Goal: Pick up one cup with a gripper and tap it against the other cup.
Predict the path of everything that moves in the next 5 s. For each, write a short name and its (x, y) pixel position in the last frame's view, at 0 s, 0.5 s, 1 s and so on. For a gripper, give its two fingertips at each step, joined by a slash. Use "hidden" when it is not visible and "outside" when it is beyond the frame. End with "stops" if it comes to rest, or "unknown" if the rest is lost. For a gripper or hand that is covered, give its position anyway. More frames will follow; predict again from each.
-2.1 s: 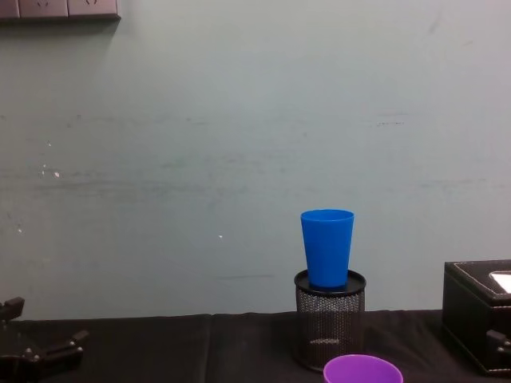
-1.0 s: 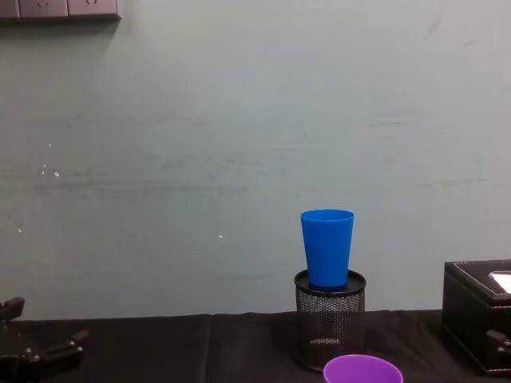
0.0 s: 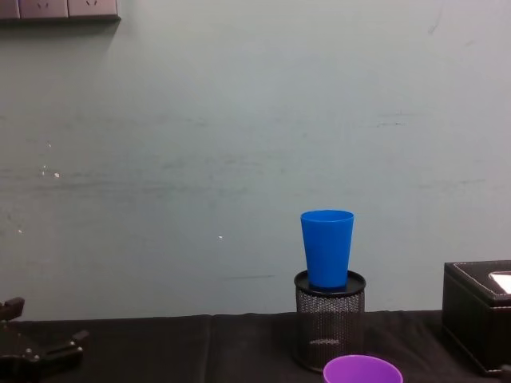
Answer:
purple plastic cup: (363, 372) (363, 372) (363, 372) (363, 372) (363, 372) (363, 372) (363, 372) (363, 372) (363, 361) (365, 309) (360, 279)
robot's right gripper: outside/(508, 377) outside/(433, 380) outside/(393, 375) outside/(380, 366) outside/(370, 359) outside/(367, 361) outside/(365, 362) outside/(360, 365) (324, 370)/(358, 340) (325, 288)/(359, 268) (322, 252)/(356, 238)

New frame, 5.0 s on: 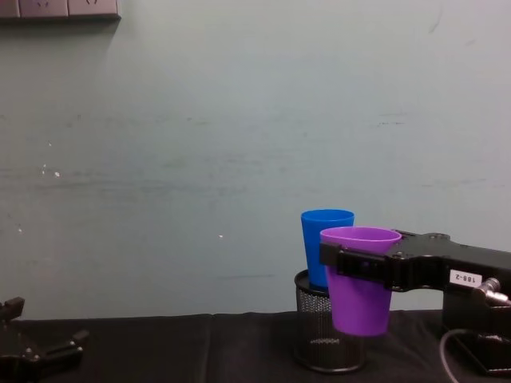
purple plastic cup: (360, 279) (360, 282) (359, 283) (359, 283) (359, 283) (359, 283) (359, 283) (359, 283) (353, 274) (347, 263) (343, 251)
robot's right gripper: (322, 252)/(356, 238) (321, 256)/(355, 240) (321, 257)/(355, 241) (321, 257)/(355, 242) (321, 257)/(355, 241) (321, 257)/(355, 241) (321, 257)/(355, 241) (321, 257)/(355, 241) (317, 250)/(350, 237) (309, 238)/(341, 228) (309, 228)/(341, 219)

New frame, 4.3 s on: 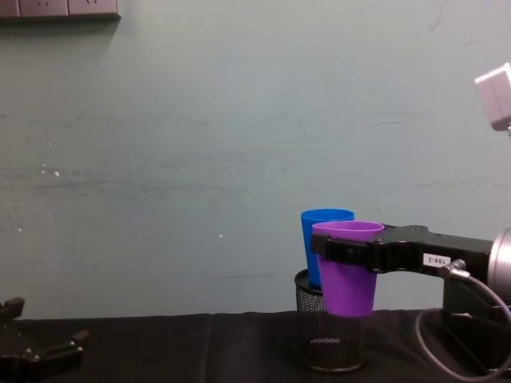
purple plastic cup: (348, 267) (344, 256) (340, 244) (338, 239) stops
robot's right gripper: (314, 243)/(346, 231) (309, 229)/(341, 219) (308, 222)/(339, 213) (309, 217)/(340, 209) stops

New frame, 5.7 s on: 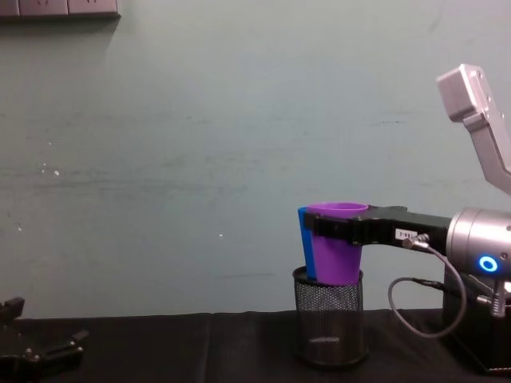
purple plastic cup: (337, 243) (351, 275) (377, 332) (384, 358) (375, 366) (372, 367) (370, 370) stops
robot's right gripper: (306, 220)/(338, 212) (315, 247)/(348, 235) (340, 313)/(375, 291) (343, 368)/(378, 340) (333, 381)/(368, 354) outside/(366, 360) outside/(373, 356) (331, 339)/(381, 305) (413, 300)/(471, 279) (441, 331)/(501, 310) (437, 333)/(497, 311)

